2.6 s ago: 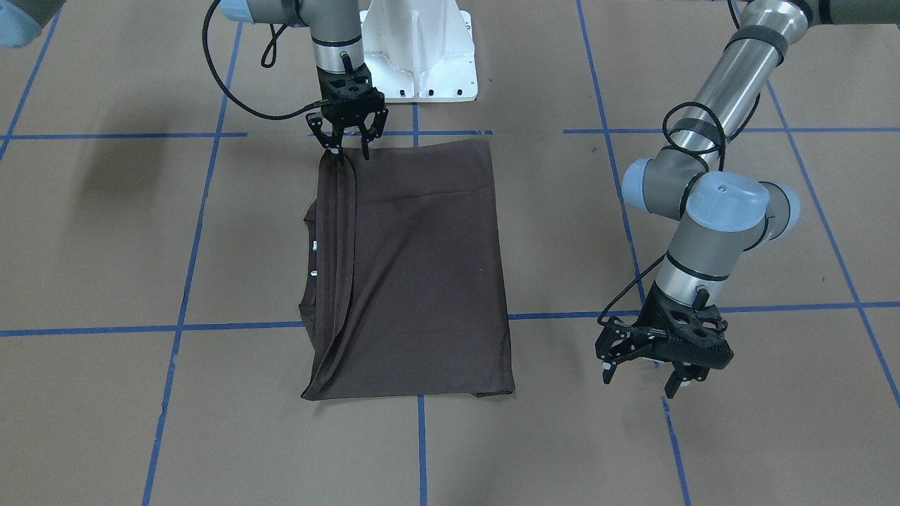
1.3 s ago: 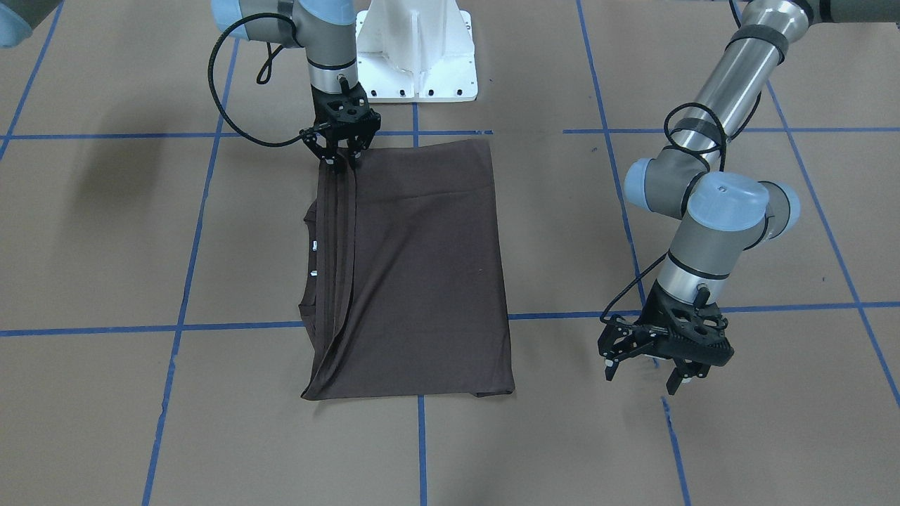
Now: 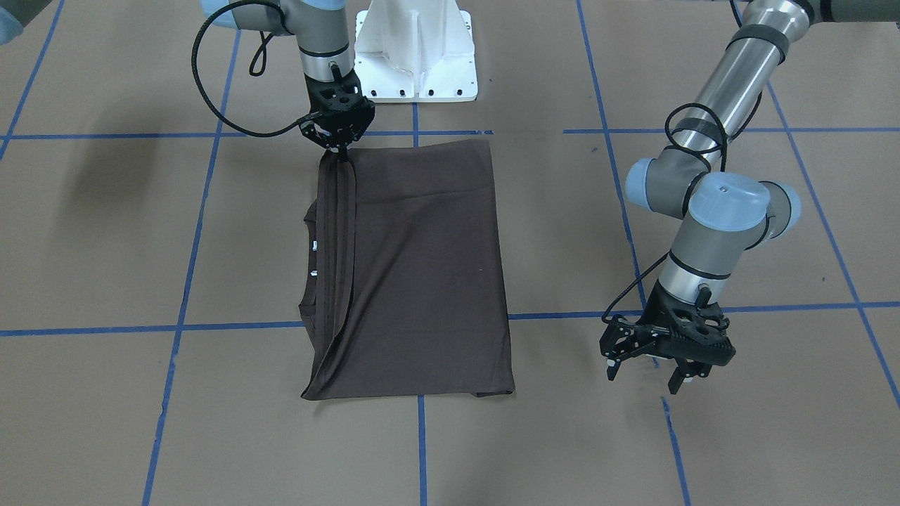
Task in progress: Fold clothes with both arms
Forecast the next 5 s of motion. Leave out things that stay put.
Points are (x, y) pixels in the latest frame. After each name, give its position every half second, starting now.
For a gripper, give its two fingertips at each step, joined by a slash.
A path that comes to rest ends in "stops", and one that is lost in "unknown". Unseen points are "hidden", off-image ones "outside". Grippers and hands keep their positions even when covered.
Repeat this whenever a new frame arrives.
robot's left gripper: (668, 390)/(612, 377) (670, 389)/(614, 376) (672, 388)/(616, 375) (673, 388)/(616, 376) (671, 387)/(615, 375) (668, 386)/(612, 373) (644, 373)/(588, 358) (576, 272)/(530, 260) (527, 175)/(495, 168) (500, 157)/(480, 154) (490, 163)/(471, 161)
robot's right gripper: (343, 160)/(343, 160) (365, 156)/(340, 164) (358, 159)/(345, 164) (347, 163)/(347, 163) (326, 163)/(326, 163) (316, 156)/(316, 156) (337, 151)/(297, 156) (333, 144)/(288, 154) stops

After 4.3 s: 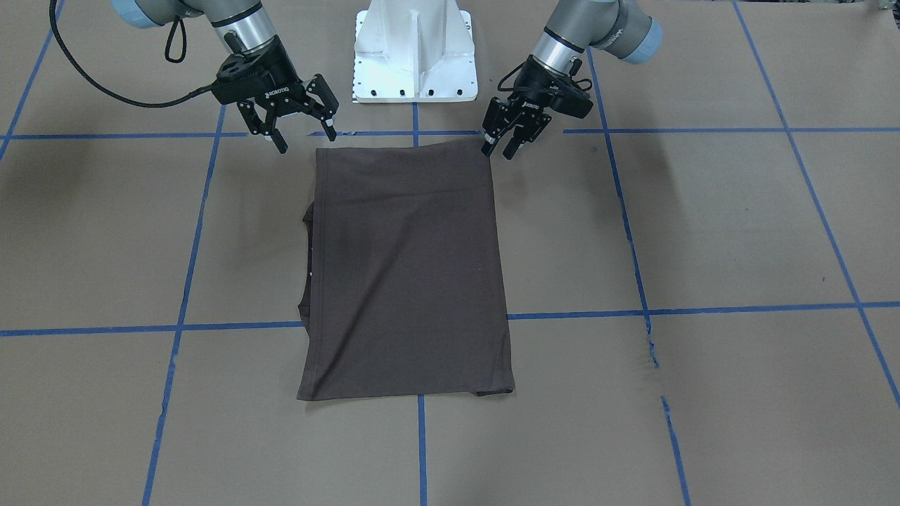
robot's left gripper: (506, 160)/(485, 157) (493, 161)/(474, 158) (490, 162)/(470, 161) (485, 156)/(465, 154) (476, 148)/(457, 146) (472, 148)/(459, 147) (475, 150)/(462, 148) (469, 149)/(467, 149) stops
robot's right gripper: (332, 141)/(288, 153) (332, 142)/(287, 153) (331, 142)/(286, 153) (331, 142)/(286, 154) (331, 143)/(286, 154) (331, 143)/(286, 154) (330, 143)/(285, 154) (331, 146)/(289, 153) (340, 150)/(311, 144) (357, 155)/(332, 146) (354, 161)/(329, 152)

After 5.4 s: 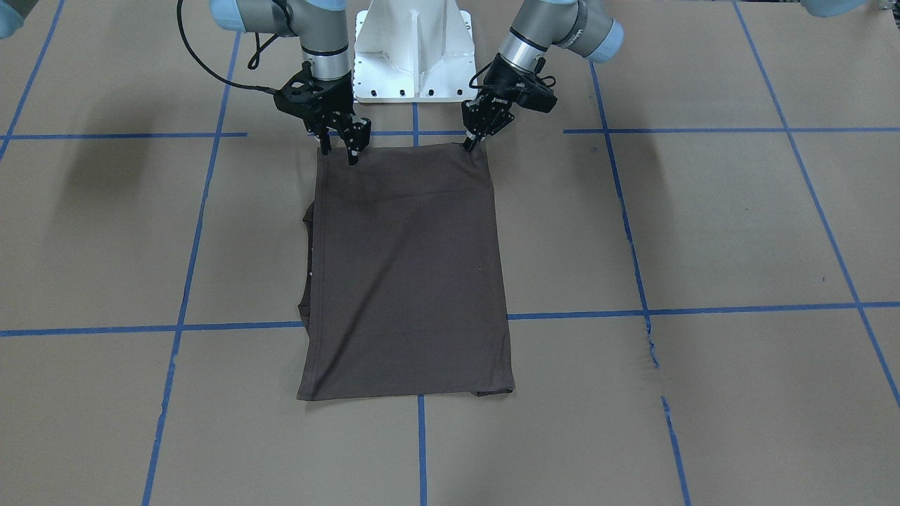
dark brown shirt: (405, 273) (405, 273) (406, 273) (406, 274) (406, 272) (406, 263) (403, 233) (399, 203) (397, 199) (396, 213) (396, 227)
robot's left gripper: (467, 152)/(466, 152) (467, 151)/(466, 151) (467, 151)/(466, 151) (467, 152)/(466, 151) (467, 151)/(466, 151) (462, 136)/(461, 135) (458, 73)/(457, 73) (458, 75)/(457, 74) (461, 137)/(460, 137) (470, 193)/(468, 193) (472, 235)/(471, 235)
robot's right gripper: (352, 164)/(328, 155) (353, 166)/(328, 156) (361, 167)/(338, 158) (363, 167)/(345, 159) (358, 165)/(356, 164) (367, 139)/(365, 138) (365, 75)/(363, 75) (358, 83)/(356, 82) (347, 119)/(345, 118) (352, 179)/(350, 178) (349, 210)/(347, 209)

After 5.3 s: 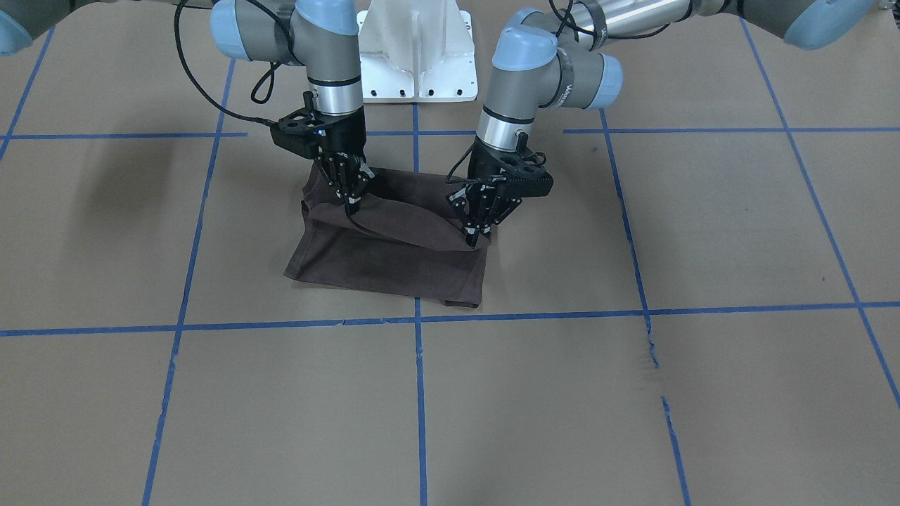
robot's left gripper: (473, 245)/(472, 245) (473, 252)/(466, 252) (504, 243)/(459, 237) (511, 241)/(463, 234) (512, 243)/(465, 236) (509, 253)/(462, 248) (500, 270)/(454, 268) (507, 292)/(460, 292) (544, 322)/(494, 322) (563, 313)/(511, 310) (705, 261)/(644, 248)
robot's right gripper: (351, 214)/(349, 213) (354, 226)/(341, 220) (396, 213)/(353, 204) (388, 232)/(340, 227) (333, 289)/(282, 283) (287, 320)/(230, 315) (290, 312)/(230, 309) (291, 309)/(231, 307) (290, 309)/(230, 307) (277, 292)/(217, 291) (131, 260)/(63, 264)

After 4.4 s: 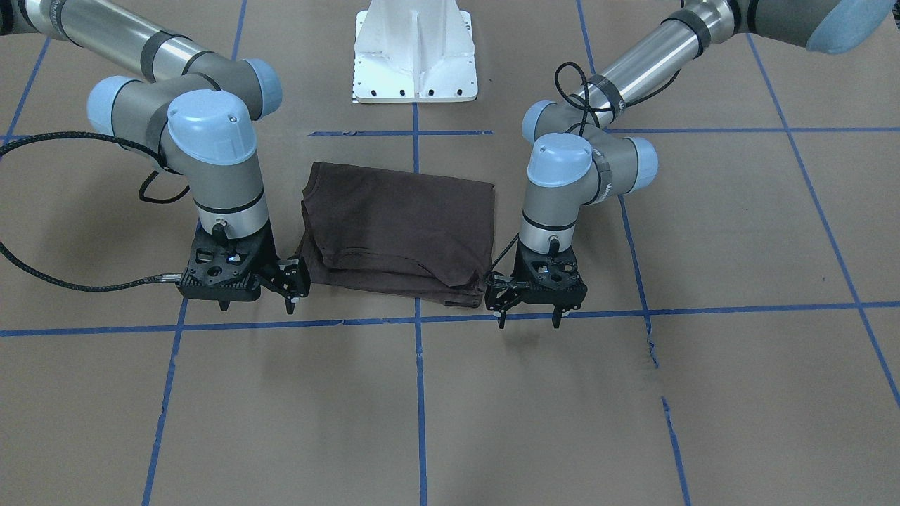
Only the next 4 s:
robot's left gripper: (556, 320)/(505, 318) (665, 272)/(606, 261) (880, 210)/(810, 193) outside/(894, 171) outside/(897, 150) outside/(897, 144) outside/(899, 142) outside/(896, 133) outside/(897, 133)
robot's right gripper: (284, 299)/(225, 297) (169, 266)/(103, 269) outside outside outside outside outside outside outside

